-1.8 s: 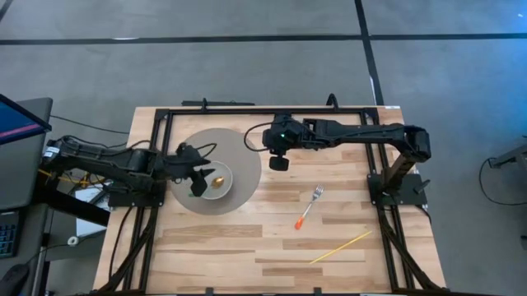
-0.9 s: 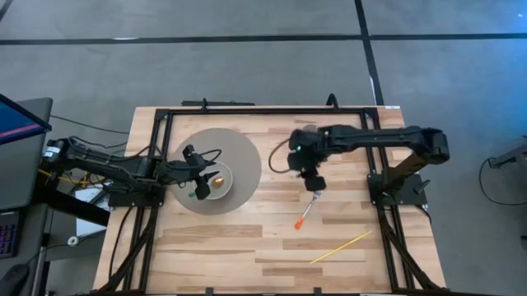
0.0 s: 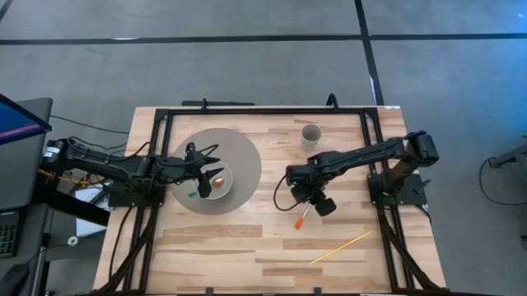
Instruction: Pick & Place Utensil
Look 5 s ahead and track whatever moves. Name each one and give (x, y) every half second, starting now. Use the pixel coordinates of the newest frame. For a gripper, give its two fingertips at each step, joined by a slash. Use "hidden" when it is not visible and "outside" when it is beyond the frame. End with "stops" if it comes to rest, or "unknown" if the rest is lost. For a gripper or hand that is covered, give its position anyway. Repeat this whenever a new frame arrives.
robot's right gripper: (310, 203)/(306, 198) (310, 206)/(308, 200) (312, 212)/(309, 207) (311, 209)/(308, 203) (310, 207)/(308, 202) (315, 205)/(313, 199) (307, 209)/(304, 204) (302, 211)/(299, 206) stops

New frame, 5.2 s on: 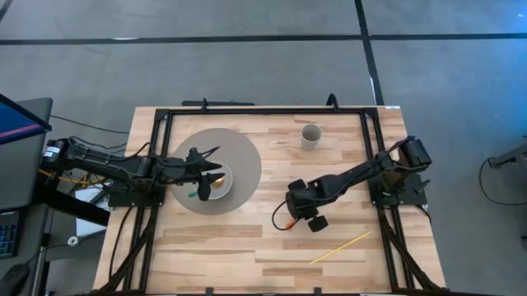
fork with orange handle: (306, 210) (294, 206) (271, 196) (249, 186) (241, 179) (222, 173) (214, 182) (214, 182) (205, 199) (254, 196) (278, 186)
gold spoon with green handle: (207, 187) (207, 187) (207, 187) (207, 187) (207, 187) (207, 187) (207, 187) (209, 187) (208, 197) (246, 186) (240, 186)
light gray bowl: (212, 181) (212, 181) (212, 181) (212, 181) (212, 181) (212, 181) (212, 181) (214, 180) (211, 185) (228, 186) (224, 187)
robot's left gripper: (222, 167)/(224, 174) (222, 167)/(225, 174) (222, 167)/(225, 174) (227, 161)/(229, 167) (211, 145)/(212, 154) stops
robot's right gripper: (300, 213)/(297, 208) (290, 213)/(290, 212) (264, 205)/(263, 205) (243, 187)/(243, 186) (235, 180)/(235, 180) (212, 174)/(212, 174) (206, 185)/(206, 185) (209, 183)/(208, 181) (209, 184)/(209, 179) (215, 177)/(215, 174) (211, 180)/(211, 179)

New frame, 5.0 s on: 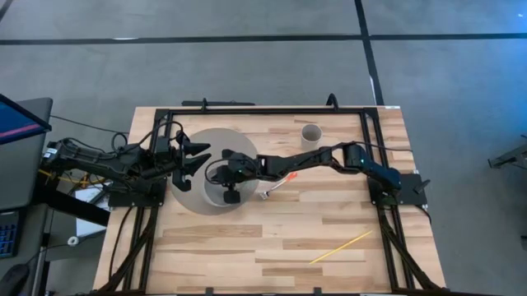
light gray bowl: (224, 187) (222, 187) (221, 188) (219, 188) (217, 188) (205, 186) stops
robot's left gripper: (210, 145)/(211, 154) (213, 148)/(213, 157) (220, 163)/(222, 171) (224, 190)/(225, 197) (215, 184)/(217, 188) (209, 185)/(210, 186) (211, 184)/(211, 185) (217, 186)/(217, 187) (229, 179)/(230, 180) (246, 161)/(248, 166) (251, 163)/(253, 167)
robot's right gripper: (211, 180)/(211, 179) (210, 182)/(210, 181) (230, 178)/(230, 178) (273, 170)/(273, 170) (271, 192)/(271, 192) (271, 189)/(271, 189) (287, 189)/(287, 189) (303, 184)/(303, 184) (304, 180)/(304, 180) (291, 177)/(291, 174) (286, 181)/(287, 176)

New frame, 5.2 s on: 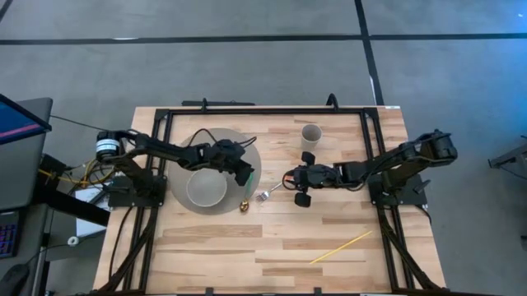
gold spoon with green handle: (247, 193) (247, 193) (247, 193) (247, 193) (247, 194) (245, 189) (232, 179) (211, 171) stops
light gray bowl: (207, 187) (207, 187) (207, 187) (206, 180) (207, 176) (204, 173) stops
robot's left gripper: (251, 168)/(253, 171) (250, 176)/(253, 179) (247, 190)/(250, 194) (243, 191)/(248, 194) (245, 193)/(246, 194) (246, 190)/(247, 190) (232, 176)/(232, 176) (213, 168)/(213, 168) (211, 170)/(211, 170) (209, 167)/(211, 170) (219, 161)/(221, 165)
robot's right gripper: (284, 180)/(285, 176) (284, 180)/(284, 175) (284, 180)/(284, 176) (284, 180)/(284, 176) (284, 180)/(284, 176) (284, 180)/(285, 176) (284, 182)/(285, 177) (284, 182)/(285, 177) (284, 182)/(285, 177) (284, 182)/(285, 177) (278, 188)/(278, 184)

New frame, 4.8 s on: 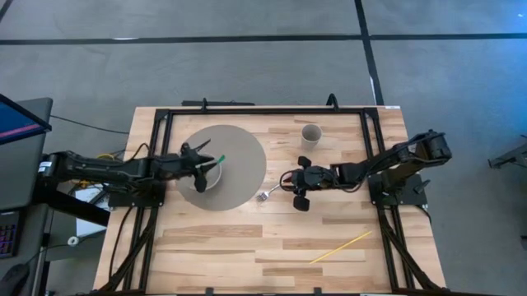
fork with orange handle: (277, 186) (277, 186) (276, 186) (270, 190) (265, 190) (249, 181) (250, 158) (237, 157) (226, 163) stops
robot's left gripper: (214, 160)/(216, 164) (221, 171)/(221, 176) (220, 183)/(220, 187) (220, 181)/(219, 186) (225, 187)/(224, 191) (227, 178)/(226, 183) (228, 182)/(227, 187) (234, 174)/(235, 179) (234, 165)/(236, 175) (232, 158)/(235, 166) (235, 161)/(235, 161)
robot's right gripper: (282, 187)/(283, 182) (271, 194)/(271, 189) (270, 192)/(270, 189) (266, 193)/(266, 193) (254, 193)/(254, 193) (241, 184)/(241, 184) (245, 155)/(245, 154) (228, 149)/(229, 149) (219, 161)/(219, 160) stops

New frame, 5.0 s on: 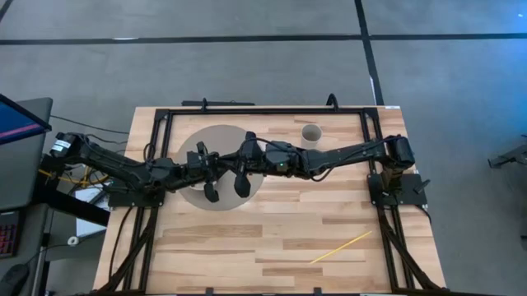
fork with orange handle: (222, 162) (219, 168) (205, 177) (203, 175) (202, 173) (204, 169) (207, 165) stops
robot's left gripper: (235, 161)/(235, 161) (233, 170)/(233, 170) (212, 179)/(212, 179) (206, 178)/(206, 178) (208, 176)/(208, 176) (210, 171)/(211, 171) (215, 167)/(215, 167) (218, 170)/(218, 170) stops
robot's right gripper: (217, 164)/(218, 162) (225, 167)/(225, 162) (251, 168)/(253, 163) (240, 180)/(240, 175) (221, 191)/(220, 187) (215, 203)/(214, 199) (216, 200)/(214, 197) (217, 191)/(217, 188) (218, 199)/(217, 195) (220, 187)/(219, 185) (219, 187)/(219, 187)

